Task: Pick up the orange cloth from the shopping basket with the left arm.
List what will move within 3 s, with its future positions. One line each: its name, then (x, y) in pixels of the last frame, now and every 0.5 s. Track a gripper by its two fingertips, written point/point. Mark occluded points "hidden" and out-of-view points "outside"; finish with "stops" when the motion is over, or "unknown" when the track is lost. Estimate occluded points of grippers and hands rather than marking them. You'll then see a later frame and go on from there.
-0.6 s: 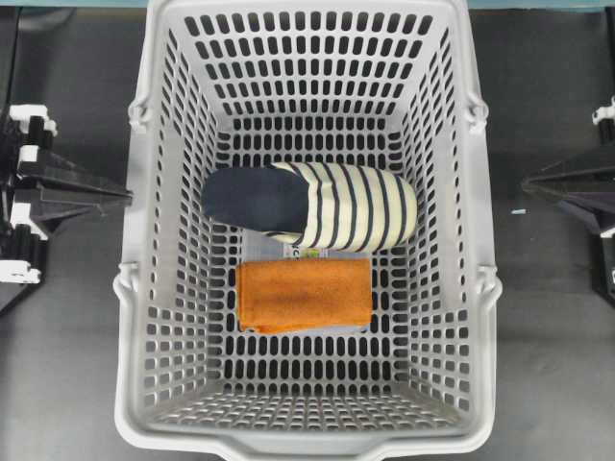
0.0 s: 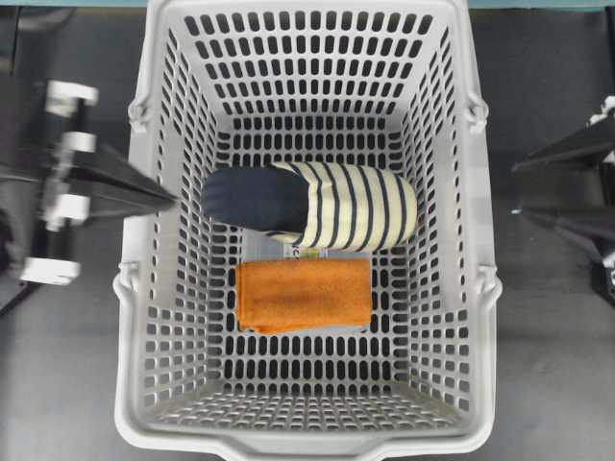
orange cloth: (304, 296) (304, 296) (304, 296) (303, 296) (303, 297) (302, 293) (310, 255)
robot's left gripper: (183, 192)/(182, 201) (276, 200)/(273, 271) (321, 253)/(320, 328) (329, 268)/(328, 337) (323, 287)/(323, 316) (323, 286)/(323, 300) (347, 230)/(346, 248)
robot's right gripper: (544, 221)/(537, 155) (559, 228)/(550, 142) (562, 228)/(553, 141) (569, 226)/(560, 138) stops

